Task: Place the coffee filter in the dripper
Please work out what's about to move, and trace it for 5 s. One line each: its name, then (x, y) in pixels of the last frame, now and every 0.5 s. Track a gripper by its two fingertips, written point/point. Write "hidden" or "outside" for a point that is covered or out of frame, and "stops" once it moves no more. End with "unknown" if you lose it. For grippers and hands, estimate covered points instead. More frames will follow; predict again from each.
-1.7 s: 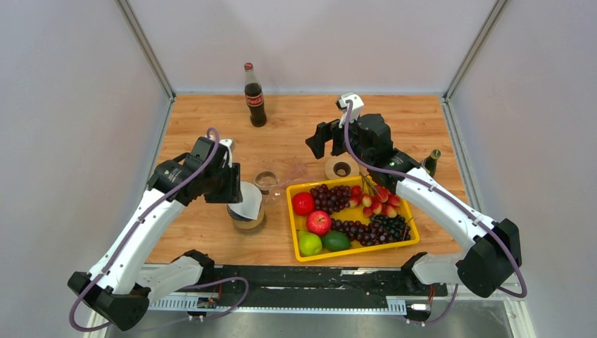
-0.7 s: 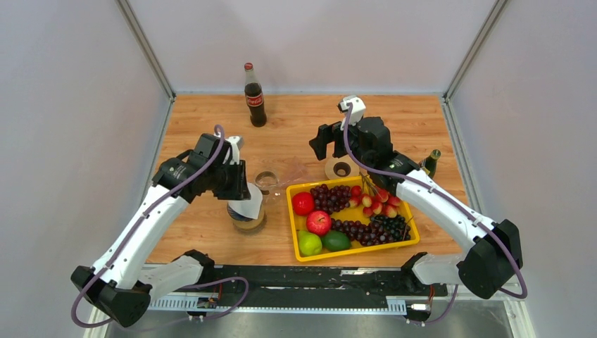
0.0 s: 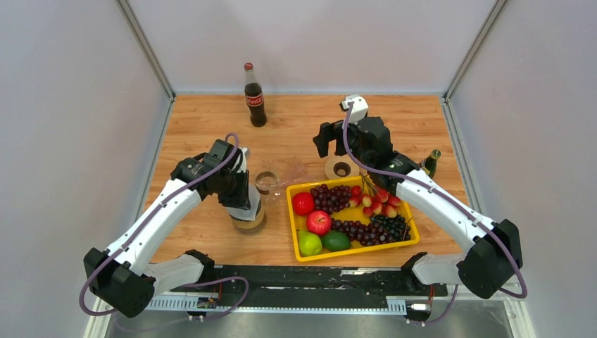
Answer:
robot's left gripper: (246, 207)/(250, 207) (246, 210)/(248, 210) (246, 210)/(248, 210) (247, 210)/(249, 210) (248, 212)/(250, 212) (247, 211)/(251, 211) (244, 210)/(251, 211) (243, 210)/(251, 211) (245, 211)/(250, 211) (246, 205)/(252, 206) (243, 194)/(251, 195)

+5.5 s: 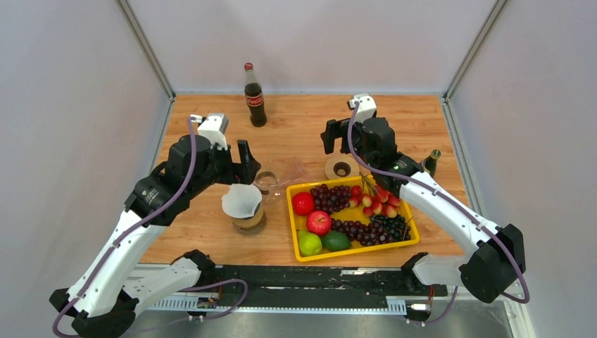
wooden ring holder: (341, 168) (341, 168) (341, 168) (341, 168) (341, 168) (340, 168) (339, 163) (335, 150) (301, 146) (276, 158) (266, 167)
robot's left gripper: (232, 161)/(260, 164) (242, 138)/(270, 139) (227, 141)/(253, 135) (227, 147)/(253, 141) (227, 148)/(253, 142) (227, 148)/(253, 142) (227, 148)/(253, 143) (225, 146)/(251, 140) (222, 146)/(248, 139) (209, 157)/(236, 149) (208, 162)/(235, 153)
robot's right gripper: (322, 135)/(349, 127) (330, 134)/(358, 128) (334, 145)/(360, 140) (338, 160)/(359, 149) (343, 166)/(362, 158) (340, 171)/(355, 165) (343, 166)/(353, 164) (341, 151)/(352, 149) (306, 139)/(316, 136) (281, 153)/(291, 147) (272, 165)/(281, 159)

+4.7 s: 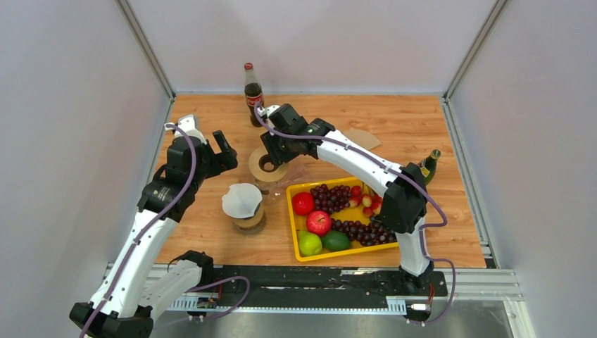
robot's left gripper: (208, 160)/(235, 151) (208, 162)/(235, 153) (209, 162)/(235, 153) (208, 162)/(235, 153) (209, 162)/(236, 154) (210, 163)/(237, 154) (210, 162)/(237, 154) (211, 162)/(238, 154) (215, 163)/(242, 155) stops
robot's right gripper: (274, 161)/(284, 155) (268, 170)/(278, 164) (269, 169)/(278, 163) (275, 160)/(285, 154) (273, 162)/(286, 154) (270, 158)/(291, 147) (326, 135)/(351, 133) (343, 135)/(368, 134) (336, 140)/(358, 136) (331, 147)/(351, 143) (320, 156)/(339, 151)

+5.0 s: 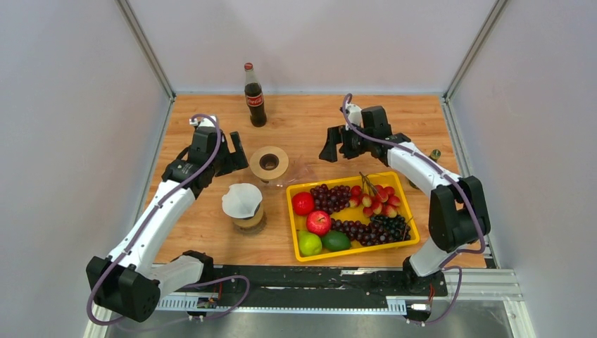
clear pinkish dripper cone: (298, 171) (298, 171) (298, 171) (301, 164) (296, 156) (278, 157) (272, 156) stops
robot's left gripper: (219, 166)/(245, 158) (220, 166)/(246, 158) (220, 166)/(246, 159) (221, 166)/(247, 159) (220, 164)/(247, 157) (215, 165)/(242, 157) (213, 166)/(240, 158) (213, 166)/(240, 158) (214, 166)/(241, 158) (217, 163)/(243, 155) (223, 139)/(248, 133)
robot's right gripper: (320, 156)/(339, 151) (299, 169)/(314, 162) (298, 173)/(301, 172) (304, 166)/(304, 166) (305, 148)/(305, 148) (277, 155)/(277, 154) (278, 166)/(278, 164) (275, 165)/(275, 162) (275, 171)/(273, 155) (271, 171)/(270, 147) (276, 130)/(294, 105)

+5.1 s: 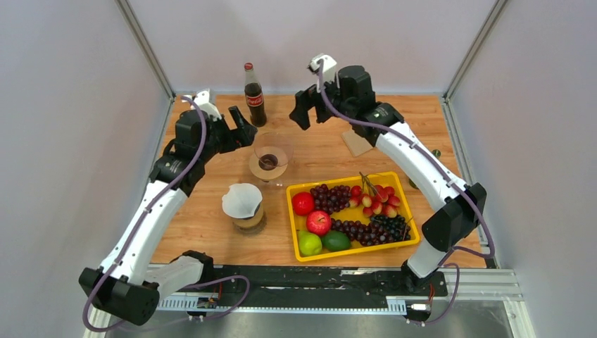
robot's left gripper: (231, 135)/(256, 128) (243, 139)/(263, 134) (245, 142)/(259, 139) (245, 147)/(257, 144) (247, 150)/(256, 148) (252, 155)/(258, 153) (257, 157)/(259, 156) (258, 157)/(260, 157) (258, 158)/(260, 158) (258, 160)/(259, 159) (256, 154)/(259, 154)
robot's right gripper: (290, 116)/(311, 101) (285, 134)/(300, 130) (278, 144)/(290, 140) (275, 147)/(283, 143) (275, 147)/(280, 144) (274, 147)/(276, 146) (273, 147)/(274, 146) (273, 148)/(275, 147) (273, 150)/(275, 149) (273, 151)/(275, 150) (271, 144)/(273, 143)

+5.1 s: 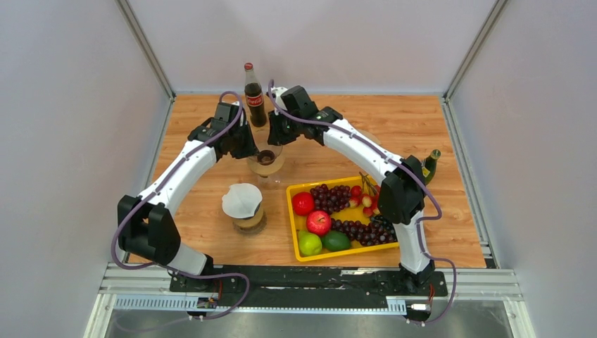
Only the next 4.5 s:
robot's left gripper: (254, 154)/(258, 153) (251, 152)/(257, 151) (242, 151)/(256, 147) (228, 137)/(254, 130) (208, 149)/(235, 139) (202, 166)/(230, 156) (203, 168)/(230, 158) (201, 169)/(229, 159) stops
robot's right gripper: (270, 143)/(272, 142) (269, 148)/(274, 146) (263, 141)/(277, 136) (269, 126)/(294, 116) (347, 110)/(373, 111) (366, 135)/(389, 136) (360, 141)/(379, 140) (367, 141)/(372, 141) (368, 142)/(368, 142) (352, 134)/(361, 133)

